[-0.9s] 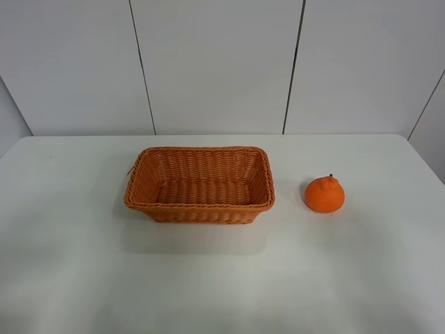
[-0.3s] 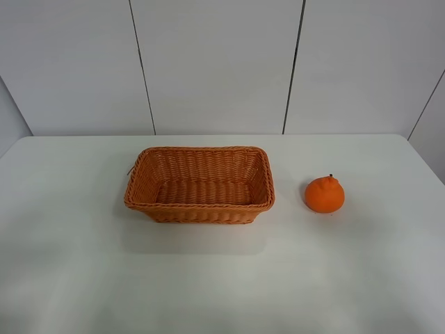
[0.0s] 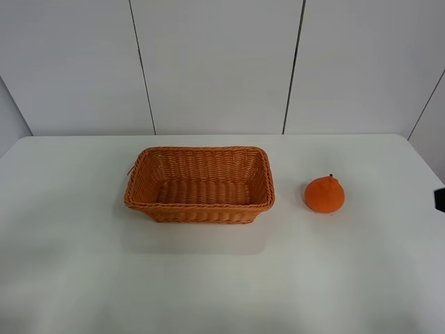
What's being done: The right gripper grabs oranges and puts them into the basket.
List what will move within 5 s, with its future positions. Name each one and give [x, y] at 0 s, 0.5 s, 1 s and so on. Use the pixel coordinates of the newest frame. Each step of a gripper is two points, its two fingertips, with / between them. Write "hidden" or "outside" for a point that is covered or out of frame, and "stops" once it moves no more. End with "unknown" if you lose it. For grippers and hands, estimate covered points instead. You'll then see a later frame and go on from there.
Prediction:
orange fruit with stem: [325, 194] [325, 194] [325, 194] [325, 194] [325, 195] [327, 189] [330, 139] [290, 142] [236, 167] [210, 185] [209, 183]
black robot gripper: outside [330, 157]/[377, 155] [325, 167]/[370, 164] [315, 185]/[357, 181] [307, 201]/[347, 196] [318, 195]/[338, 189] [323, 144]/[338, 137] [282, 147]/[298, 140] [228, 174]/[244, 165] [192, 182]/[227, 169] [197, 132]/[237, 117]

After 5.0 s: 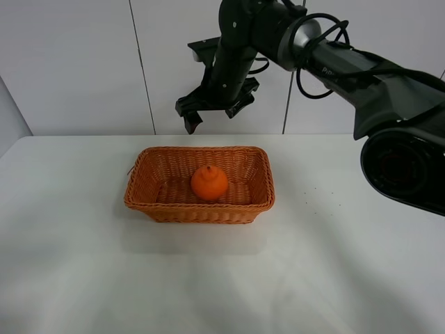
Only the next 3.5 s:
black robot gripper: [191, 134]/[231, 118] [268, 117]/[308, 109] [304, 129]/[349, 124] [340, 142]/[390, 139] outside outside outside outside

